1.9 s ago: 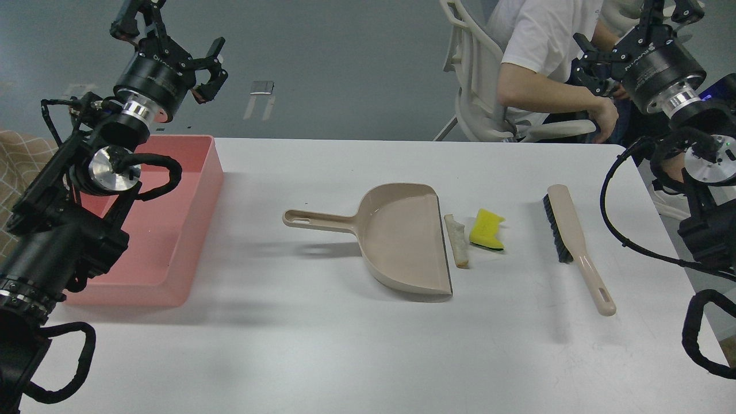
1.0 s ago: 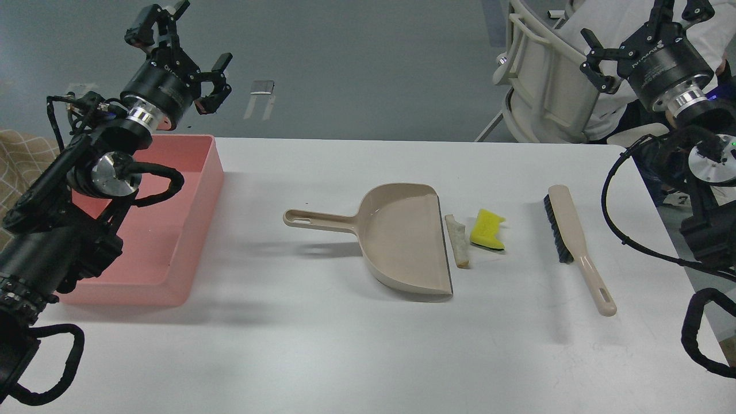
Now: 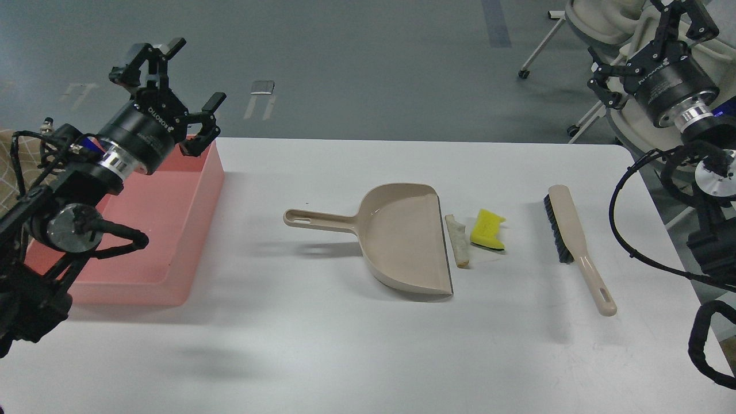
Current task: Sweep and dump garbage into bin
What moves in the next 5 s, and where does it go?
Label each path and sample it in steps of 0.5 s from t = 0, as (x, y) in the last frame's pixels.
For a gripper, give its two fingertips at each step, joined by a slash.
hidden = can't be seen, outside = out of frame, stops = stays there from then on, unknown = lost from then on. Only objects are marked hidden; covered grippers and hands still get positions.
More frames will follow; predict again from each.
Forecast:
robot's left gripper: (180, 49)/(217, 98) (157, 143)/(182, 186) (220, 181)/(229, 220) (305, 213)/(305, 251) (319, 212)/(321, 250) (331, 208)/(331, 241) (332, 206)/(331, 231) (332, 203)/(333, 221) (335, 204)/(336, 224) (335, 203)/(335, 230) (338, 203)/(339, 224)
robot's right gripper: outside/(597, 43) (681, 7)/(622, 56) (692, 15)/(631, 63) (710, 11)/(647, 59) (711, 14)/(648, 63) (717, 12)/(653, 61) (721, 13)/(657, 62) (720, 15)/(657, 63) (719, 17)/(656, 65) (719, 20)/(656, 67) (714, 23)/(652, 70)

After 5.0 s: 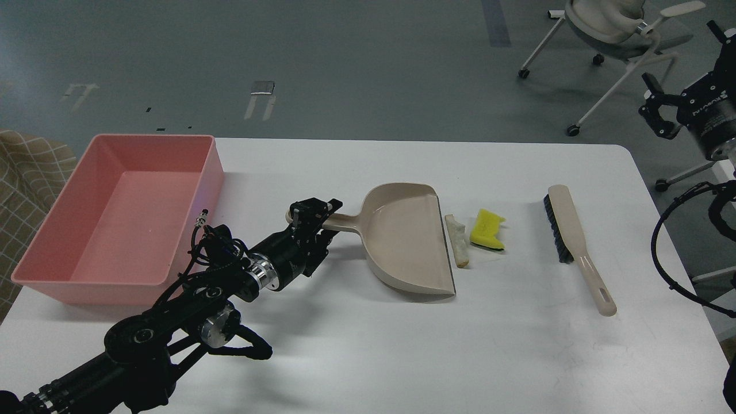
beige dustpan: (396, 236) (410, 215) (400, 212) (385, 210) stops
yellow sponge piece: (486, 230) (504, 224) stops
triangular bread piece: (458, 240) (477, 230) stops
robot's left gripper: (338, 203)/(338, 224) (343, 207)/(343, 215) (334, 201)/(334, 207) (324, 195)/(323, 202) stops
robot's right gripper: (714, 23)/(651, 70) (714, 23)/(652, 70) (714, 23)/(652, 70) outside/(717, 68) (711, 92)/(732, 132) (620, 217)/(643, 241) (609, 249)/(632, 264) (592, 252)/(617, 267) (575, 256)/(600, 269) (573, 262)/(591, 271) (573, 267)/(589, 274)

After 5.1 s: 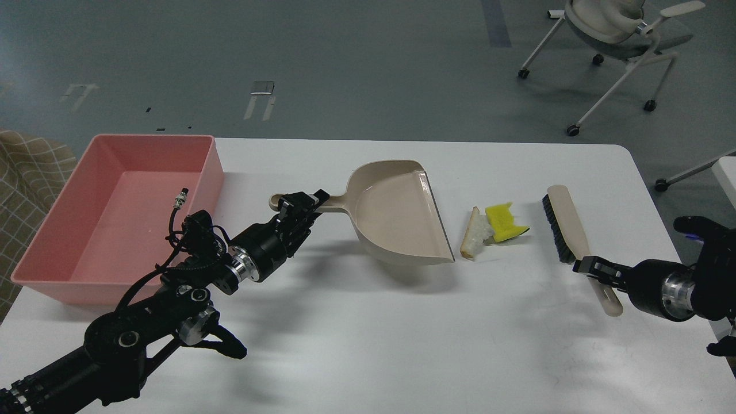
beige dustpan: (386, 210) (384, 212) (380, 222) (383, 227) (386, 228) (388, 227) (391, 226) (390, 224) (396, 209) (402, 192) (401, 190)
beige hand brush: (576, 243) (582, 243) (573, 239) (556, 240) (524, 243) (475, 243) (451, 234) (499, 207) (588, 231) (596, 249) (600, 258)
yellow sponge piece: (505, 223) (505, 223) (505, 223) (505, 223) (487, 221) (441, 217) (400, 217) (401, 214) (408, 198) (415, 182) (414, 180)
triangular bread piece: (476, 233) (476, 233) (476, 233) (476, 233) (462, 231) (418, 228) (376, 229) (376, 227) (382, 212) (388, 197) (388, 194)
robot's left gripper: (324, 197)/(324, 202) (323, 199)/(322, 204) (319, 207)/(318, 211) (324, 214)/(322, 218) (332, 217)/(330, 221) (335, 215)/(333, 219) (334, 213)/(332, 217) (333, 209)/(331, 214) (337, 196)/(336, 201) (342, 178)/(341, 182) (341, 177)/(339, 182)
robot's right gripper: (575, 268)/(587, 273) (582, 272)/(582, 272) (574, 269)/(574, 269) (555, 269)/(555, 269) (529, 274)/(529, 274) (471, 268)/(471, 268) (434, 271)/(434, 271) (495, 236)/(495, 236) (594, 258)/(594, 258) (598, 280)/(598, 280) (598, 285)/(607, 289)

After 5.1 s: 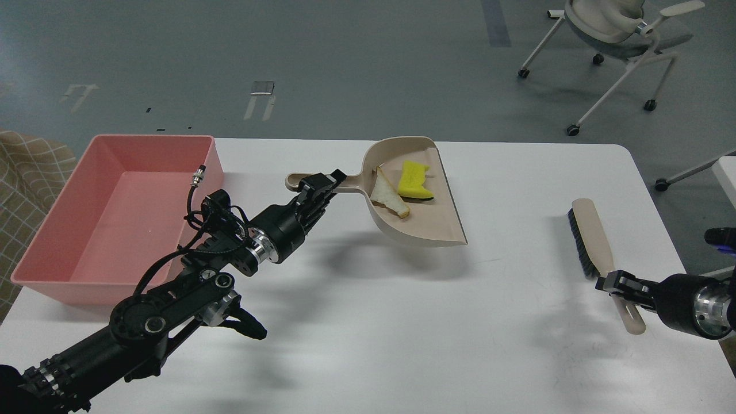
beige dustpan: (401, 190) (399, 187) (398, 185) (366, 159) (333, 133) (277, 117) (201, 134) (125, 159) (67, 168) (63, 154) (82, 101)
yellow sponge piece: (414, 179) (412, 178) (411, 175) (382, 151) (353, 126) (303, 115) (235, 138) (170, 165) (143, 188) (177, 214) (158, 203)
triangular bread piece: (388, 194) (385, 192) (384, 190) (354, 165) (324, 141) (270, 130) (198, 151) (125, 176) (83, 188) (110, 194) hidden
robot's left gripper: (341, 177)/(339, 182) (339, 175)/(338, 180) (337, 172)/(336, 177) (331, 165)/(330, 170) (283, 131)/(283, 137) (206, 115)/(208, 121) (114, 138)/(117, 145) (32, 160)/(34, 167) outside outside outside
robot's right gripper: (597, 285)/(608, 291) (593, 282)/(614, 293) (602, 246)/(640, 268) (644, 120)/(656, 162) (633, 65)/(600, 117) (682, 46)/(630, 91) (681, 63)/(630, 106) (681, 67)/(630, 110) (685, 68)/(633, 110) (695, 61)/(641, 104) (700, 62)/(645, 105)

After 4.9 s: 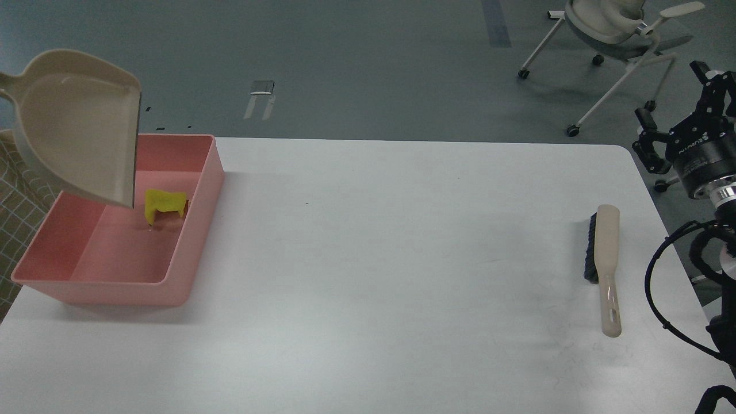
beige dustpan: (67, 122) (142, 88) (222, 75) (301, 61) (375, 138) (435, 211) (424, 222) stops
robot's left gripper: outside (44, 60)/(43, 67) (73, 40)/(75, 48) (222, 45)/(223, 52) (332, 114)/(331, 120) (381, 184)/(379, 189) (371, 195)/(365, 207) (369, 203)/(356, 223) (343, 199)/(328, 220) (304, 175)/(291, 200) (260, 71)/(268, 115)
robot's right gripper: (698, 63)/(644, 106) outside/(679, 85) outside/(679, 65) outside/(679, 68) outside/(682, 65) outside/(683, 66) outside/(680, 70) outside/(680, 74) outside/(679, 77) outside/(678, 83) outside/(700, 51)

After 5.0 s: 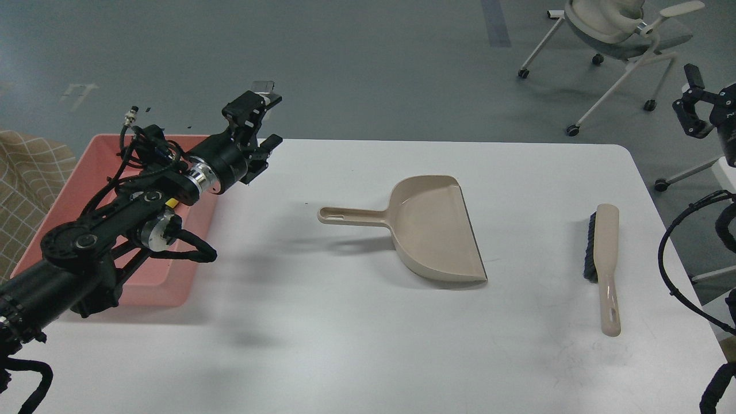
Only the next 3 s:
robot's left gripper: (271, 89)/(275, 130) outside/(181, 35) (128, 13)/(181, 58) (131, 24)/(181, 68) (124, 29)/(176, 72) (117, 21)/(171, 65) (112, 19)/(169, 61)
robot's right gripper: outside/(698, 58) outside/(683, 22) outside/(611, 36) outside/(595, 44) (648, 7)/(587, 51) outside/(607, 22) outside/(611, 37)

